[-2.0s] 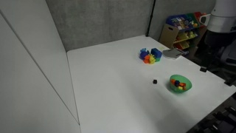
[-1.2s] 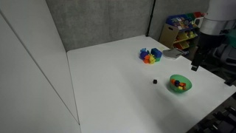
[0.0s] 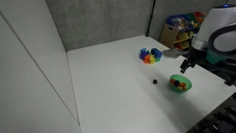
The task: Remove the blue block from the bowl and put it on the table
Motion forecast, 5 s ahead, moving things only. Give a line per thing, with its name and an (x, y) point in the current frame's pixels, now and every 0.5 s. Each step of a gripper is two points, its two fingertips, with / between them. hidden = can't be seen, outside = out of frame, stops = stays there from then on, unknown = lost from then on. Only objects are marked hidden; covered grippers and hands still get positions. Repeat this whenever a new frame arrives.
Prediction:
gripper: (192, 68)/(183, 73) (187, 73)/(179, 77) (186, 73)/(179, 77) (181, 75)/(175, 80) (177, 77)/(171, 82) (177, 78)/(171, 82) (179, 76)/(173, 81) (179, 78)/(174, 83) (180, 81)/(174, 85) (180, 83)/(175, 87) (178, 83)/(176, 85)

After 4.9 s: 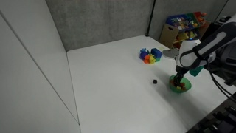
blue block: (176, 84) (175, 83) (172, 78) (166, 74) (157, 75) (155, 83) (156, 88) (157, 90) (157, 90) stops
gripper: (179, 83)/(176, 85) (178, 83)/(176, 84) (175, 78)/(174, 80) (169, 72)/(168, 73) (159, 73)/(157, 75) (158, 82)/(156, 84) (158, 87)/(157, 89) (159, 88)/(157, 91) (160, 82)/(154, 88) (161, 71)/(155, 77) (171, 61)/(163, 67)

